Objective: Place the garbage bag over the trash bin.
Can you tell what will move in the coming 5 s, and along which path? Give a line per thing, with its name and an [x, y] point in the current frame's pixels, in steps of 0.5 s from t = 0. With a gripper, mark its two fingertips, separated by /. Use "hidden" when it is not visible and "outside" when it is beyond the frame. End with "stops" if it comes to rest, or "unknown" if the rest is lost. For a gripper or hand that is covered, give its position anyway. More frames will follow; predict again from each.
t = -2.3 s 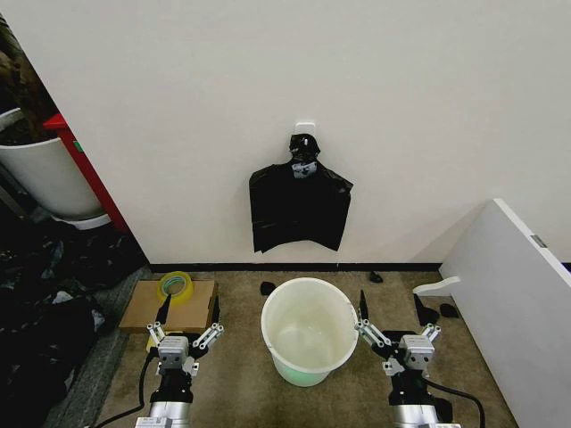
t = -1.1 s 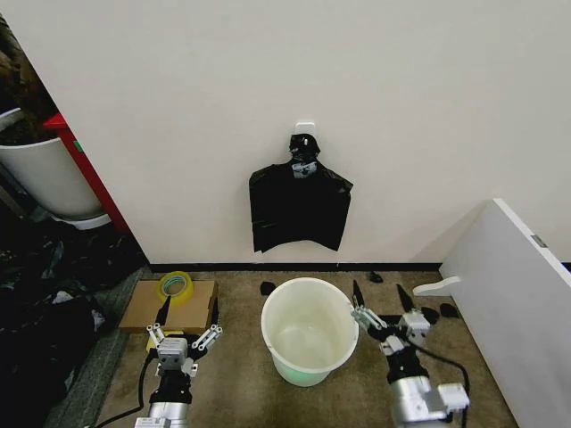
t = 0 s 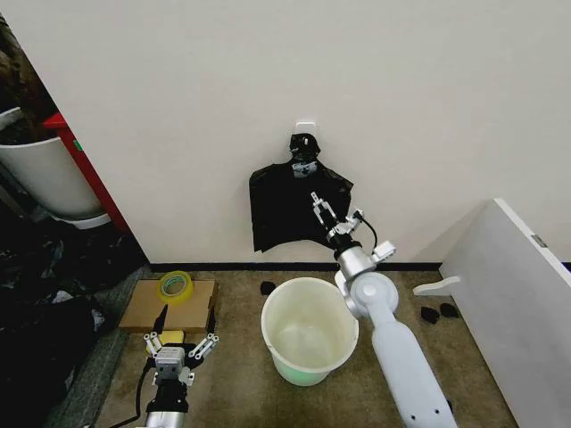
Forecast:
black garbage bag: [300, 199] [300, 199] [300, 199] [300, 199] [301, 201] [306, 220] [301, 229] [301, 232] [300, 228] [302, 226] [304, 223]
robot's left gripper: [168, 308]/[211, 309] [168, 309]/[212, 311] [170, 309]/[213, 311] [173, 310]/[216, 312] [179, 308]/[221, 310] [183, 306]/[224, 309] [186, 304]/[227, 308] [185, 302]/[227, 306] [187, 300]/[229, 304] [218, 252]/[257, 266] [265, 234]/[297, 258]
robot's right gripper: [320, 207]/[309, 193] [316, 180]/[310, 165] [312, 172]/[310, 167] [308, 173]/[308, 173] [306, 216]/[306, 216] [303, 266]/[303, 267] [298, 305]/[298, 306] [299, 320]/[299, 320] [299, 315]/[299, 315] [317, 279]/[317, 279] [318, 277]/[318, 277]

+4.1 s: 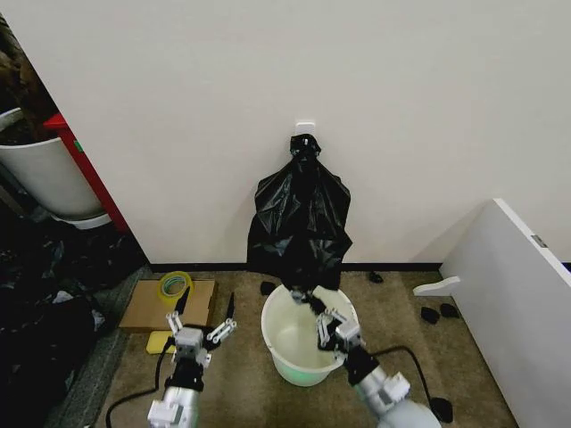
black garbage bag: [300, 227] [302, 225] [305, 223] [307, 222] [309, 222] [300, 220] [295, 220] [294, 220] [292, 220] [290, 221] [299, 226]
robot's left gripper: [190, 295]/[231, 301] [228, 248]/[266, 264] [269, 225]/[301, 249] [281, 222]/[305, 240] [280, 229]/[286, 233] [279, 226]/[279, 226] [276, 228]/[276, 228] [270, 229]/[270, 229] [270, 231]/[270, 231] [267, 234]/[267, 234] [258, 225]/[258, 225]
robot's right gripper: [304, 302]/[304, 302] [317, 279]/[317, 279] [319, 276]/[318, 276] [320, 273]/[320, 273] [323, 271]/[323, 271] [333, 269]/[327, 271] [353, 254]/[327, 265] [324, 226]/[292, 244] [310, 237]/[295, 246] [308, 241]/[308, 241] [335, 221]/[335, 221]

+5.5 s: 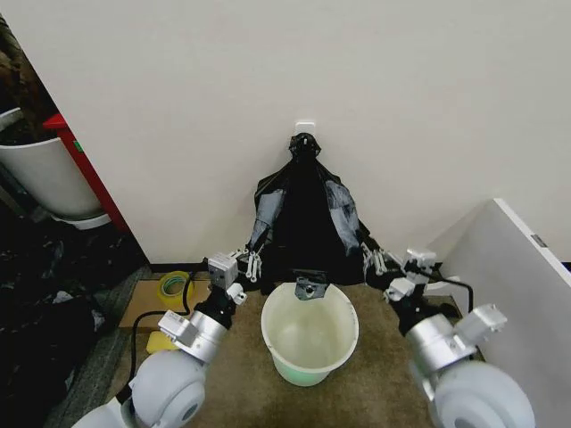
black garbage bag: [307, 232] [314, 290] [316, 299] [311, 277] [313, 296] [314, 314] [310, 325] [305, 335] [303, 328] [302, 329] [297, 336]
robot's left gripper: [265, 235]/[265, 235] [274, 250]/[274, 250] [277, 238]/[277, 238] [280, 241]/[280, 241] [277, 269]/[277, 269] [279, 293]/[279, 293] [251, 321]/[251, 321] [243, 346]/[243, 347] [242, 318]/[243, 318] [240, 317]/[240, 317] [216, 334]/[233, 337]
robot's right gripper: [358, 237]/[358, 237] [358, 260]/[358, 259] [352, 244]/[352, 244] [337, 248]/[337, 248] [344, 297]/[343, 297] [366, 326]/[366, 326] [367, 347]/[367, 347] [365, 366]/[365, 366] [362, 357]/[362, 357] [362, 360]/[362, 360] [377, 371]/[362, 369]

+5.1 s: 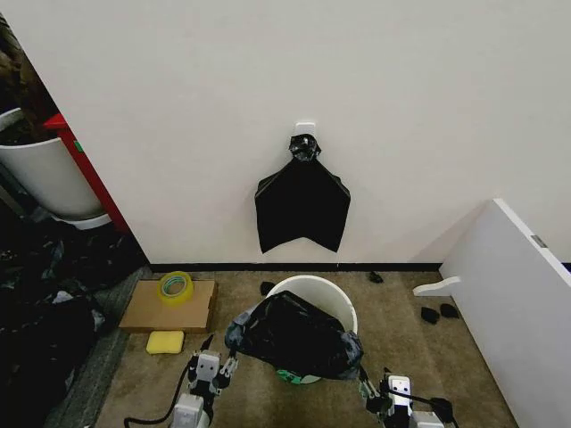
black garbage bag: [295, 337] [294, 338] [294, 338] [294, 338] [294, 338] [294, 335] [293, 333] [296, 320] [298, 310] [295, 314] [294, 317]
white plastic trash bin: [309, 328] [309, 328] [309, 328] [309, 328] [309, 328] [309, 326] [310, 325] [315, 317] [319, 313] [316, 320] [315, 325]
robot's left gripper: [213, 338]/[234, 342] [225, 323]/[264, 332] [222, 331]/[262, 343] [225, 338]/[266, 351] [220, 340]/[261, 350] [220, 345]/[260, 354] [219, 343]/[260, 351] [220, 335]/[261, 343] [222, 333]/[262, 341] [217, 331]/[257, 338] [216, 330]/[256, 337]
robot's right gripper: [381, 371]/[362, 369] [388, 332]/[350, 336] [348, 274]/[329, 294] [330, 272]/[315, 293] [320, 281]/[310, 293] [316, 289]/[315, 291] [322, 286]/[322, 286] [350, 289]/[349, 289] [353, 288]/[352, 288] [355, 309]/[354, 309] [354, 312]/[349, 310]

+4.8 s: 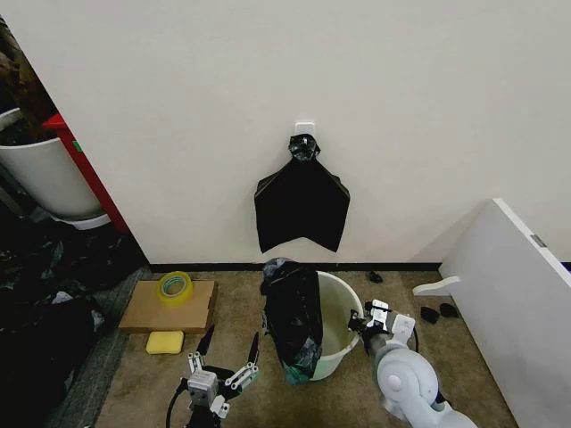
robot's left gripper: [216, 329]/[256, 336] [216, 330]/[257, 337] [217, 331]/[257, 338] [216, 328]/[256, 334] [217, 323]/[256, 328] [245, 311]/[279, 313] [254, 316]/[287, 318] [263, 314]/[294, 313] [269, 319]/[293, 318] [275, 319]/[281, 319] [267, 312]/[268, 312]
robot's right gripper: [352, 311]/[351, 311] [381, 303]/[363, 300] [357, 284]/[321, 290] [327, 292]/[300, 301] [321, 296]/[312, 299] [324, 296]/[324, 296] [325, 298]/[325, 298] [324, 297]/[324, 297] [325, 297]/[325, 297] [325, 296]/[325, 296] [330, 296]/[330, 296]

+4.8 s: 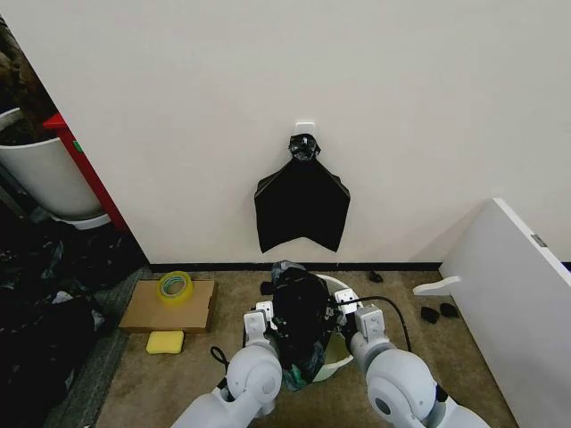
black garbage bag: [301, 322] [297, 314] [293, 307] [290, 306] [288, 305] [288, 309] [299, 324] [304, 326] [306, 324] [314, 315] [315, 315]
white plastic trash bin: [311, 327] [300, 316] [289, 304] [286, 303] [284, 302] [285, 306] [295, 316] [299, 319] [301, 321] [307, 326] [312, 326]
robot's left gripper: [276, 318]/[276, 318] [253, 308]/[253, 308] [242, 302]/[242, 302] [240, 301]/[241, 301] [238, 298]/[239, 298] [237, 297]/[237, 296] [252, 295]/[252, 295] [255, 295]/[256, 295] [257, 294]/[257, 294] [262, 289]/[263, 289] [261, 282]/[262, 282]
robot's right gripper: [325, 297]/[325, 297] [339, 291]/[339, 291] [356, 286]/[356, 286] [355, 286]/[354, 287] [345, 285]/[325, 297] [339, 272]/[305, 300] [321, 278]/[300, 301] [313, 291]/[309, 296] [317, 279]/[316, 279] [343, 250]/[343, 250] [348, 259]/[348, 259]

